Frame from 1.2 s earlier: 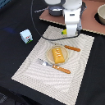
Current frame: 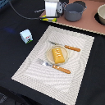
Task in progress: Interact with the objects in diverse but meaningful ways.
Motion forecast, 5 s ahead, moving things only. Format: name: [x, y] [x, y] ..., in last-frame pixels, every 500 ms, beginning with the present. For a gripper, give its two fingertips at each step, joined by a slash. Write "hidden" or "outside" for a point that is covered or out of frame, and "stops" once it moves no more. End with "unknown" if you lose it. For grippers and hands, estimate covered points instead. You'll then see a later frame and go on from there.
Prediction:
yellow toy banana: [49, 19] [44, 19] [40, 21] [38, 22] [38, 23] [37, 24] [37, 25] [37, 27] [37, 28] stops
gripper: [52, 19]/[52, 17] [45, 19]/[45, 17] [41, 21]/[41, 19] [40, 22]/[40, 20] [40, 23]/[40, 21] [39, 24]/[40, 22] [39, 25]/[39, 23] [39, 26]/[40, 22] [40, 27]/[41, 19] [39, 16]/[41, 8] [34, 8]/[39, 1]

